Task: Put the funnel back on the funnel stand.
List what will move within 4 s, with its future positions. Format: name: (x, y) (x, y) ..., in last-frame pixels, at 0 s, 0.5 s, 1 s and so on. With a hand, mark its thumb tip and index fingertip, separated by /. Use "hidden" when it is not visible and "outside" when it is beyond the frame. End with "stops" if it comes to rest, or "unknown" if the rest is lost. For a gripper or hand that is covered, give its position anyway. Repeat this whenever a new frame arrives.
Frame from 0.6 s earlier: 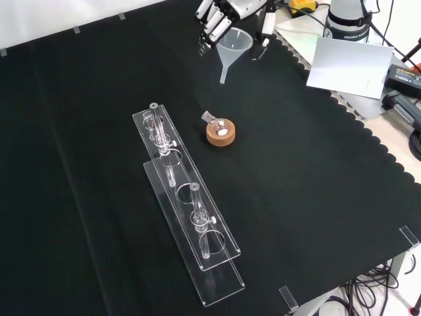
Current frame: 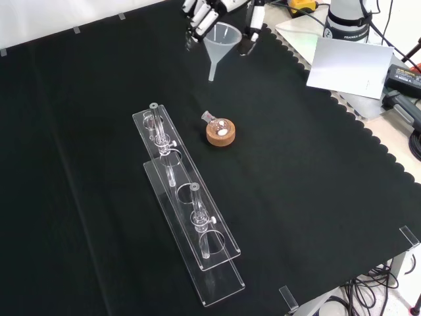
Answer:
translucent plastic funnel: (220, 43) (202, 54) (183, 65) (167, 76) (162, 82) (156, 88) (157, 98) (154, 109) (152, 114)
five-fingered robot hand: (241, 55)/(189, 49) (223, 66)/(170, 61) (205, 77)/(150, 73) (190, 87)/(134, 84) (184, 94)/(129, 92) (179, 100)/(124, 99) (180, 109)/(126, 110) (182, 113)/(123, 116) (191, 106)/(125, 104)

